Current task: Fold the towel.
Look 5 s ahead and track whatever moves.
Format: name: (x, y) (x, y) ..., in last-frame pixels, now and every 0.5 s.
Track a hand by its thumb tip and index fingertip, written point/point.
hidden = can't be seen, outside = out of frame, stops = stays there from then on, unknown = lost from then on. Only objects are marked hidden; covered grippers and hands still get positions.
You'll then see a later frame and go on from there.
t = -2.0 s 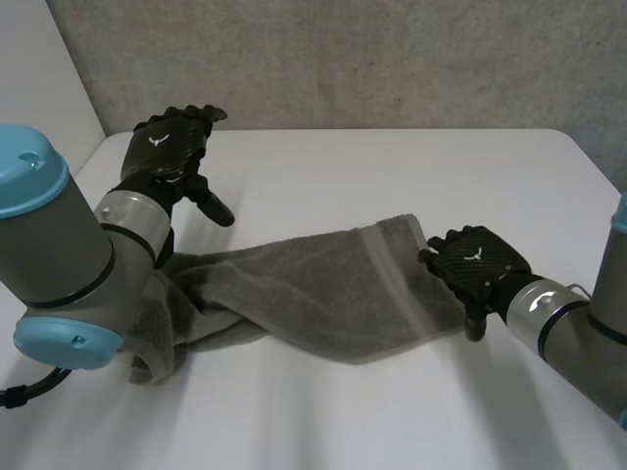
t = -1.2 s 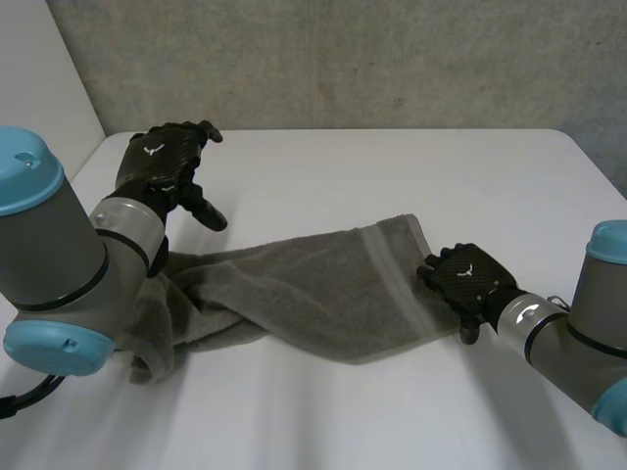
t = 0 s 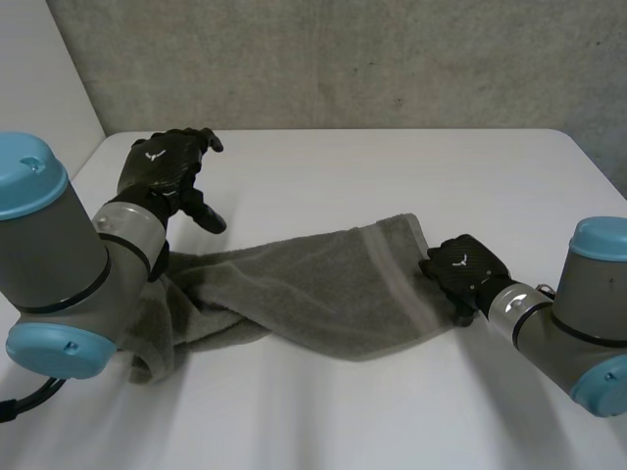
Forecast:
grey towel: (296, 295) (297, 295) (297, 295) (295, 293) (293, 291) (298, 289) (328, 286) (359, 284) (364, 249) (331, 280) (325, 277)
left robot hand: (221, 228)/(219, 150) (221, 229)/(219, 150) (222, 230)/(220, 151) (222, 230)/(220, 151) (222, 230)/(220, 151) (222, 235)/(222, 159) (224, 262)/(232, 198) (226, 289)/(243, 237) (172, 204)/(186, 164) (183, 246)/(190, 224) (176, 249)/(195, 161)
right robot hand: (462, 322)/(424, 268) (463, 311)/(427, 266) (468, 321)/(431, 273) (467, 308)/(436, 267) (465, 294)/(442, 260) (474, 278)/(456, 250) (521, 254)/(506, 228) (569, 231)/(556, 205) (623, 161)/(607, 131) (525, 216)/(512, 197) (524, 220)/(514, 199)

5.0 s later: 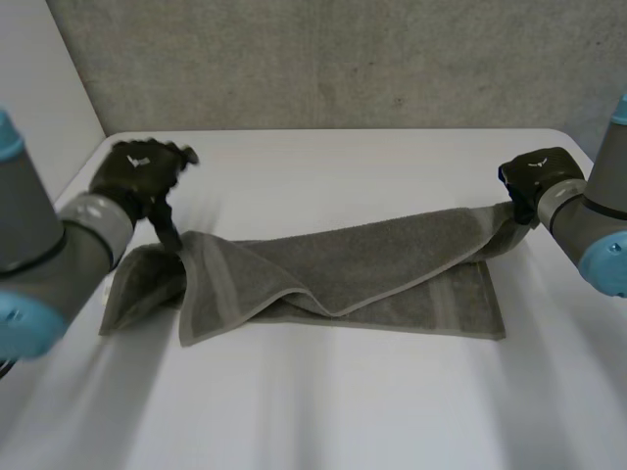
grey towel: (325, 277) (319, 279) (322, 278) (324, 277) (328, 277) (332, 276) (335, 275) (329, 272) (329, 155) (330, 79) (325, 79)
left robot hand: (176, 249)/(195, 161) (182, 362)/(229, 290) (183, 341)/(221, 287) (184, 320)/(214, 283) (183, 305)/(208, 277) (181, 295)/(203, 268) (179, 284)/(198, 260) (171, 244)/(185, 226) (149, 92)/(162, 83) outside outside
right robot hand: (524, 220)/(514, 199) (515, 240)/(504, 216) (514, 242)/(503, 218) (514, 244)/(503, 220) (516, 241)/(505, 217) (520, 234)/(508, 210) (524, 227)/(512, 203) (526, 214)/(510, 195) (516, 105)/(501, 83) outside outside

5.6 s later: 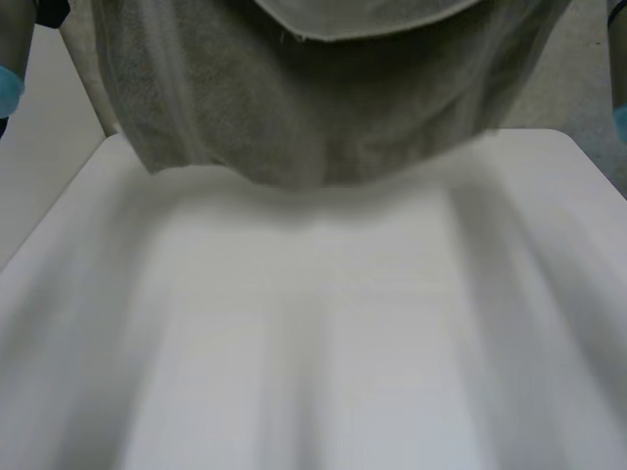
grey towel: (318, 80) (329, 221) (355, 204) (350, 164) (345, 125) (336, 207) (347, 240) (343, 249) stops
left robot hand: outside (168, 224)/(180, 204) (113, 147)/(126, 119) (137, 137)/(149, 113) (162, 126)/(172, 107) (168, 226)/(180, 208) (123, 234)/(138, 209) (166, 227)/(175, 198) (182, 213)/(197, 143) (186, 252)/(210, 174) (206, 269)/(229, 180)
right robot hand: outside (496, 231)/(475, 206) (593, 137)/(576, 104) (559, 129)/(543, 100) (526, 122)/(511, 96) (512, 214)/(493, 192) (579, 224)/(560, 200) (532, 219)/(520, 192) (531, 210)/(514, 140) (525, 281)/(491, 207) (523, 288)/(500, 252)

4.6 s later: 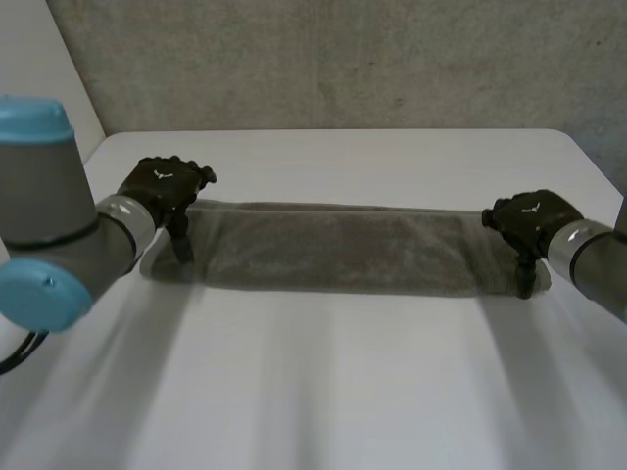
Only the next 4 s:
grey towel: (345, 249) (343, 248) (436, 259) (372, 258) (370, 261) (361, 258) (353, 255) (347, 259) (343, 262)
left robot hand: (187, 259)/(213, 180) (211, 271)/(233, 180) (212, 271)/(234, 179) (210, 269)/(231, 176) (212, 271)/(234, 179) (220, 254)/(241, 157) (229, 237)/(248, 135) (275, 241)/(290, 144) (312, 244)/(324, 152)
right robot hand: (524, 295)/(487, 220) (522, 286)/(504, 260) outside (323, 250)/(302, 225) (415, 252)/(381, 170) (396, 249)/(366, 196) (376, 247)/(351, 221) (395, 263)/(367, 207) (409, 275)/(380, 196)

